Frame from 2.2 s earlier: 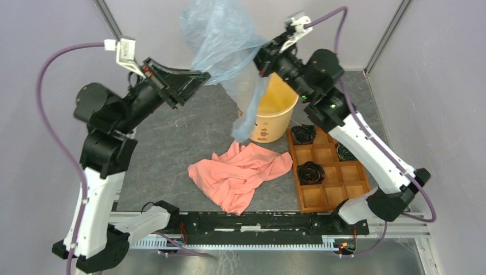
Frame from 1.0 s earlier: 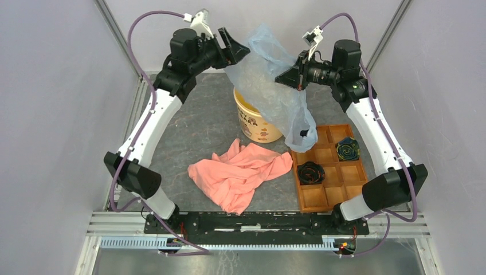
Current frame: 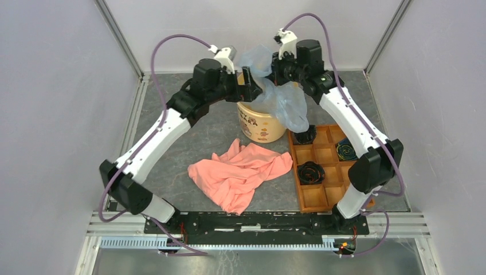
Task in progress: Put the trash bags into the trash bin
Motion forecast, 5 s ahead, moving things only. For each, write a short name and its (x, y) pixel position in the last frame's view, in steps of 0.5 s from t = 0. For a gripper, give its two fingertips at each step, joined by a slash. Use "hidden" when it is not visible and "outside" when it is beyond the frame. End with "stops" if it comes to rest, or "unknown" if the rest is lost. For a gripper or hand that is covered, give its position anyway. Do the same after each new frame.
translucent blue trash bag: (277, 91) (274, 94) (272, 97) (267, 96) (258, 91) (262, 90) (254, 90) (252, 89) (251, 89) (249, 89) (257, 90)
robot's left gripper: (241, 89)/(261, 90) (207, 87)/(227, 84) (224, 88)/(230, 87) (223, 85)/(223, 85) (222, 86)/(222, 86) (223, 86)/(223, 86) (212, 92)/(221, 92) (204, 107)/(219, 96) (220, 110)/(224, 90) (226, 93)/(227, 87) (228, 101)/(228, 101)
robot's right gripper: (264, 75)/(264, 75) (247, 91)/(247, 91) (248, 83)/(249, 83) (252, 88)/(270, 74) (271, 112)/(291, 92) (268, 128)/(287, 110) (271, 91)/(271, 91) (255, 96)/(255, 96) (254, 97)/(254, 97) (253, 98)/(253, 98) (261, 80)/(262, 80)

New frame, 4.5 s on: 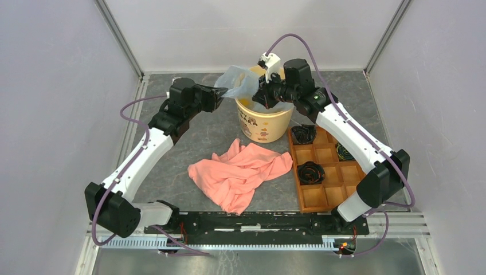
translucent blue trash bag: (249, 89) (258, 90) (260, 91) (250, 95) (245, 105) (253, 102) (251, 101) (246, 104) (247, 104) (255, 104) (257, 105)
robot's left gripper: (226, 91)/(226, 89) (227, 103)/(227, 103) (226, 113)/(226, 113) (225, 119)/(225, 119) (222, 120)/(222, 120) (218, 106)/(218, 106) (212, 117)/(227, 112) (221, 125)/(229, 116) (222, 122)/(222, 122) (216, 123)/(216, 123) (208, 123)/(208, 123)
robot's right gripper: (253, 98)/(253, 98) (261, 79)/(264, 78) (292, 88)/(314, 76) (276, 103)/(285, 97) (262, 107)/(263, 107) (275, 97)/(281, 94) (274, 93)/(286, 87) (260, 96)/(270, 90) (265, 91)/(265, 91) (299, 84)/(299, 84) (328, 93)/(328, 93)

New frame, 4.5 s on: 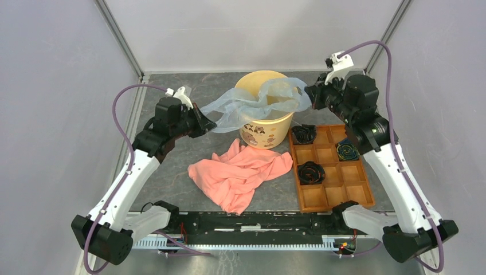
robot's left gripper: (215, 124)/(215, 124) (207, 123)/(207, 123) (206, 126)/(206, 126) (216, 128)/(216, 128) (217, 128)/(217, 128) (217, 130)/(217, 130) (217, 131)/(217, 131) (217, 131)/(217, 131) (215, 129)/(221, 128) (196, 119)/(216, 118) (207, 115)/(223, 114)
robot's right gripper: (306, 87)/(306, 87) (331, 93)/(331, 93) (330, 97)/(334, 96) (314, 106)/(336, 102) (293, 107)/(307, 115) (302, 102)/(303, 102) (311, 111)/(311, 111) (304, 117)/(304, 117) (305, 123)/(317, 120) (308, 97)/(329, 86) (294, 93)/(303, 81)

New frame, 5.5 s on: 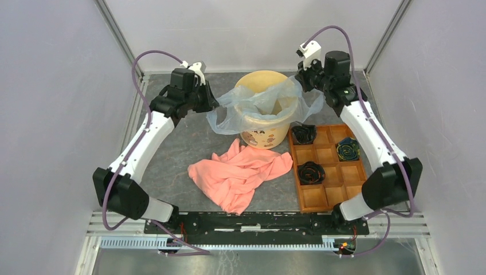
translucent blue trash bag: (264, 106) (262, 100) (264, 96) (265, 98) (265, 99) (266, 98) (266, 99) (265, 103) (264, 107) stops
robot's left gripper: (216, 104)/(218, 104) (218, 95)/(218, 95) (221, 89)/(221, 89) (221, 115)/(221, 115) (201, 118)/(215, 108) (216, 133)/(219, 117) (228, 127)/(229, 117) (228, 127)/(228, 127) (225, 140)/(225, 140) (229, 142)/(229, 142) (215, 147)/(225, 139)
robot's right gripper: (296, 76)/(296, 76) (288, 73)/(288, 73) (291, 74)/(291, 74) (289, 90)/(289, 90) (312, 88)/(332, 87) (307, 109)/(320, 116) (299, 108)/(305, 114) (301, 117)/(301, 117) (302, 131)/(302, 131) (294, 136)/(299, 136) (310, 98)/(332, 93)

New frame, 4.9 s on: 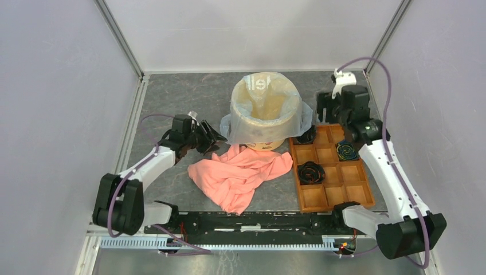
translucent blue trash bag: (266, 109) (266, 109) (266, 109) (266, 108) (266, 107) (264, 108) (264, 104) (264, 105) (264, 106) (296, 95) (331, 84)
yellow trash bin: (265, 112) (265, 112) (265, 112) (265, 111) (265, 110) (264, 111) (264, 106) (264, 107) (264, 107) (295, 96) (327, 85)
robot's left gripper: (219, 147)/(226, 140) (212, 141)/(222, 133) (225, 140)/(236, 134) (223, 137)/(235, 130) (220, 136)/(233, 129) (218, 137)/(231, 130) (216, 138)/(229, 131) (217, 139)/(230, 132) (210, 137)/(225, 131) stops
robot's right gripper: (315, 111)/(336, 109) (251, 91)/(256, 87) (257, 85)/(265, 81) (262, 102)/(274, 94) (271, 104)/(283, 95) (247, 118)/(264, 104) (254, 92)/(271, 83) (258, 103)/(271, 94) (262, 108)/(272, 101) (281, 96)/(291, 91) (325, 84)/(338, 80)

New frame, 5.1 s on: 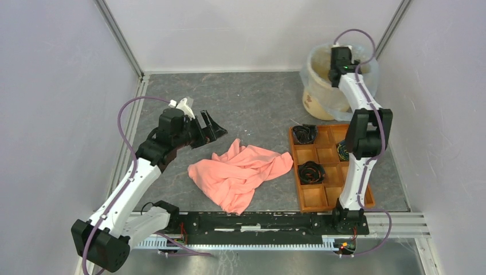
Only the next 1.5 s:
translucent blue trash bag: (340, 81) (363, 84) stops
yellow trash bin: (336, 82) (358, 84) stops
robot's left gripper: (211, 138)/(226, 131) (213, 136)/(228, 130) (211, 133)/(226, 128) (191, 107)/(210, 105)
robot's right gripper: (347, 87)/(361, 84) (353, 84)/(371, 84) (358, 60)/(383, 61) (302, 95)/(323, 86)

